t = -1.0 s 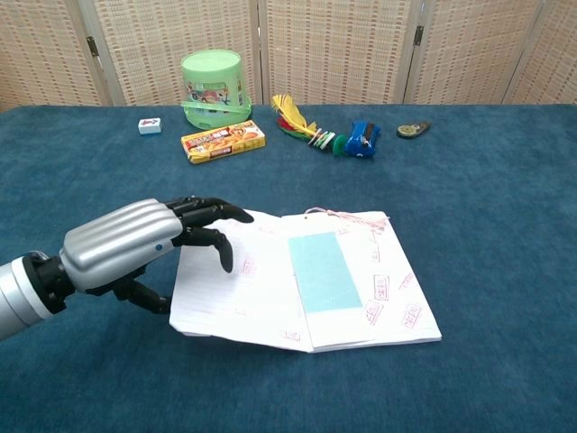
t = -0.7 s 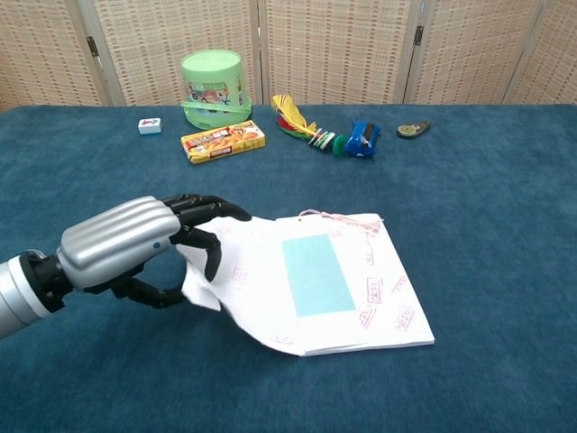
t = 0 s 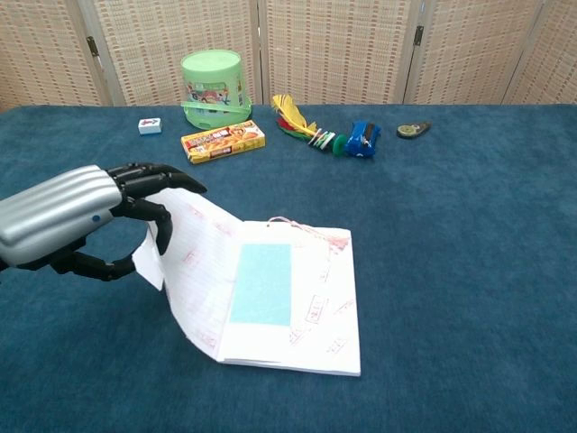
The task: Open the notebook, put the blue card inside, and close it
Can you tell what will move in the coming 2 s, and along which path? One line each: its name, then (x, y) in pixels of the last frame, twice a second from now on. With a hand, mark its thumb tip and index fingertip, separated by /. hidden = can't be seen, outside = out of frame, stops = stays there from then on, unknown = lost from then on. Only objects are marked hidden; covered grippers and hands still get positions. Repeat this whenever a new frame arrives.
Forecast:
white and yellow notebook: (255, 287) (255, 297) (275, 298) (277, 304) (278, 305)
light blue card: (262, 284) (244, 294) hidden hidden hidden
silver and black robot hand: (149, 252)/(161, 253) (177, 244)/(190, 253) (217, 263)/(279, 208) (175, 227)/(225, 140) outside

